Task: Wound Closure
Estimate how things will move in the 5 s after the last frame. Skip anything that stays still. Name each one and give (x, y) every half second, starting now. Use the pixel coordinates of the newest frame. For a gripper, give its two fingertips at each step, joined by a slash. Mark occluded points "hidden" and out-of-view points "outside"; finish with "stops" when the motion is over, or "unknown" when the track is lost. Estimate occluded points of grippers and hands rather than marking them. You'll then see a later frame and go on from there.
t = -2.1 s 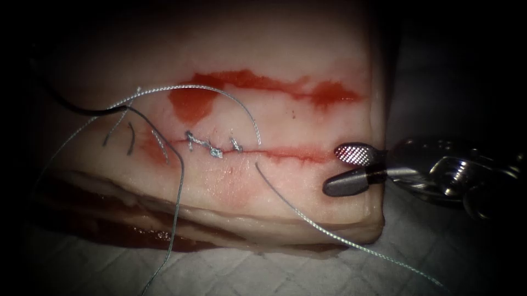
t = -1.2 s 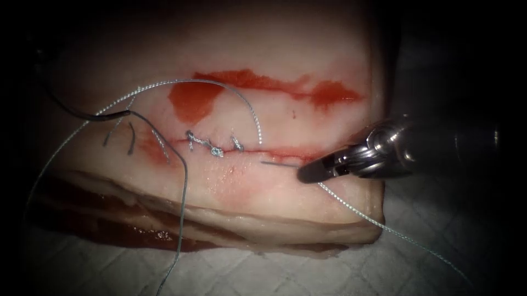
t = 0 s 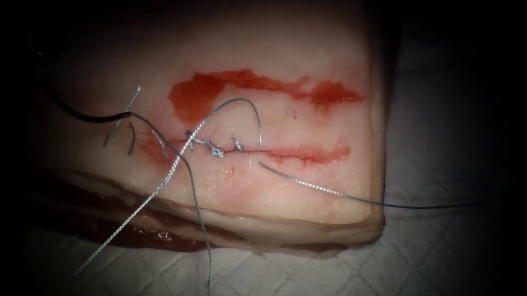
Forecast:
curved suture needle: (66, 101) (66, 102) (68, 104) (72, 106) (73, 107) stops
blue-green suture thread: (231, 177) (228, 182) (226, 185) (226, 185) (226, 185) (226, 185) (226, 185) (227, 178) (229, 166) (230, 154) (229, 147)
left gripper: (62, 49)/(62, 54) (64, 50)/(64, 55) (68, 53)/(68, 59) (74, 57)/(74, 63) (76, 58)/(76, 64) (75, 58)/(75, 64) (75, 59)/(75, 65) (75, 60)/(75, 66) stops
right gripper: outside outside (320, 170)/(298, 197) (281, 187)/(271, 203) (284, 192)/(285, 202) (280, 195)/(271, 209) (274, 196)/(260, 211) (307, 193)/(295, 206) (367, 186)/(361, 197) (426, 179)/(426, 188) outside

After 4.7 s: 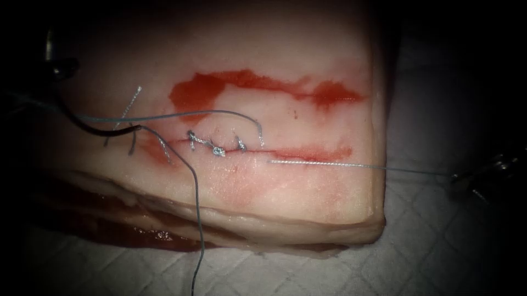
blue-green suture thread: (231, 150) (228, 145) (226, 141) (226, 141) (226, 141) (226, 141) (226, 141) (226, 141) (226, 141) (262, 145) (273, 143)
right gripper: (450, 177)/(452, 184) outside outside (397, 98)/(399, 136) (316, 129)/(311, 184) (301, 126)/(305, 181) (285, 124)/(299, 179) (277, 131)/(291, 182) (274, 151)/(276, 158) (343, 141)/(344, 146) (434, 118)/(436, 123)

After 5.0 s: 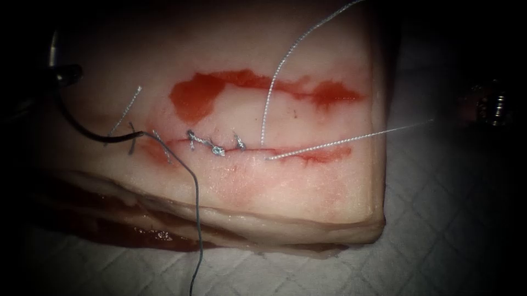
curved suture needle: (77, 116) (78, 117) (78, 117) (76, 117) (67, 86) (80, 68) (108, 66) (129, 64) hidden hidden (129, 65)
blue-green suture thread: (273, 143) (271, 154) (270, 157) (270, 158) (268, 161) (278, 163) (296, 164) (310, 164) stops
left gripper: (82, 68)/(82, 74) (83, 69)/(83, 75) (83, 70)/(83, 75) (81, 69)/(81, 75) (76, 51)/(76, 56) (91, 47)/(90, 52) (120, 55)/(118, 60) (138, 43)/(135, 49) (245, 39)/(245, 132) (348, 89)/(349, 182) (422, 99)/(413, 177)
right gripper: (434, 118)/(436, 123) outside outside outside outside outside outside (405, 35)/(395, 98) (478, 37)/(473, 80) outside (492, 49)/(488, 68)

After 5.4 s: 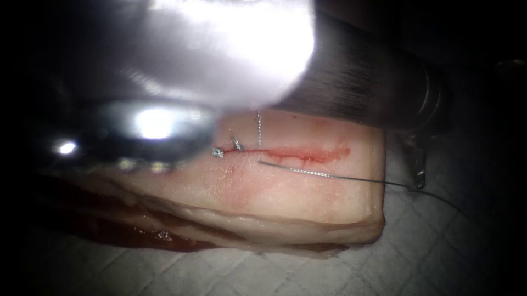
blue-green suture thread: (310, 164) (312, 167) (315, 168) (311, 156) (309, 124) (291, 116) (269, 115) (247, 113) (247, 117) (252, 123) (257, 127)
left gripper: (432, 119)/(420, 188) (410, 139)/(397, 196) (391, 174)/(386, 192) (422, 165)/(417, 171) (396, 87)/(393, 93) (337, 81)/(335, 87) (270, 92)/(269, 99) (204, 103)/(203, 110) (197, 113)/(197, 121) (204, 123)/(204, 131) (205, 119)/(204, 140)
right gripper: (500, 48)/(497, 65) (509, 48)/(506, 64) (506, 48)/(502, 64) (487, 56)/(483, 73) (470, 61)/(468, 72) (428, 76)/(425, 86) (381, 92)/(374, 103) (334, 109)/(323, 121) (314, 99)/(305, 109) (302, 82)/(296, 89) (290, 75)/(286, 80)

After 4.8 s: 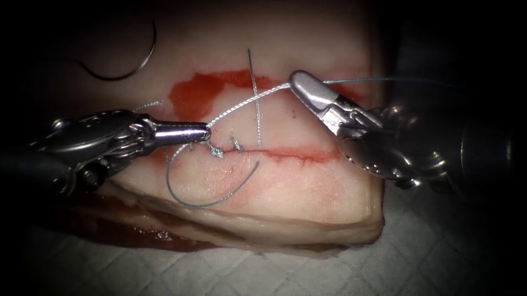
blue-green suture thread: (255, 126) (260, 128) (266, 135) (271, 144) (269, 146) (268, 148) (268, 149) (265, 153) (261, 158) (261, 150) (264, 129)
left gripper: (209, 128)/(209, 136) (198, 105)/(197, 145) (196, 95)/(199, 151) (213, 113)/(223, 157) (223, 121)/(237, 157) (215, 106)/(234, 154) (209, 98)/(234, 166) (217, 100)/(241, 161) (238, 114)/(255, 146) (239, 110)/(248, 124) (223, 80)/(225, 87)
right gripper: (294, 72)/(290, 77) (285, 80)/(281, 84) (267, 92)/(263, 98) (243, 108)/(239, 115) (233, 113)/(228, 120) (227, 116)/(223, 124) (226, 118)/(221, 125) (216, 124)/(212, 132) (201, 136)/(197, 143) (203, 135)/(190, 152) (212, 128)/(186, 161)

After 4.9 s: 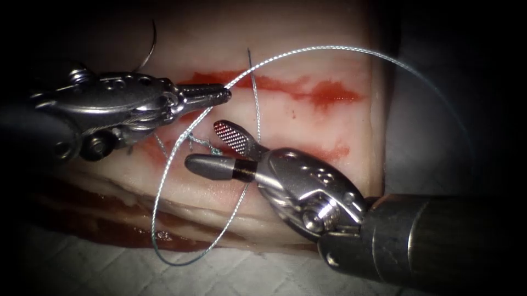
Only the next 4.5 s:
blue-green suture thread: (265, 132) (262, 118) (277, 119) (273, 111) (275, 110) (279, 111) (286, 109) (298, 105) (296, 108) (285, 115)
left gripper: (228, 89)/(231, 96) (203, 44)/(205, 50) (233, 44)/(235, 50) (200, 57)/(202, 63) (187, 81)/(189, 89) (183, 108)/(185, 116) (198, 111)/(200, 119) (243, 80)/(243, 87) (242, 89)/(243, 96) (211, 125)/(212, 132)
right gripper: (217, 123)/(185, 161) (194, 151)/(190, 160) (177, 141)/(156, 187) (161, 134)/(143, 194) (192, 118)/(168, 168) (235, 99)/(200, 134) (245, 97)/(209, 128) (205, 121)/(181, 166) (199, 122)/(177, 171) (216, 109)/(189, 154)

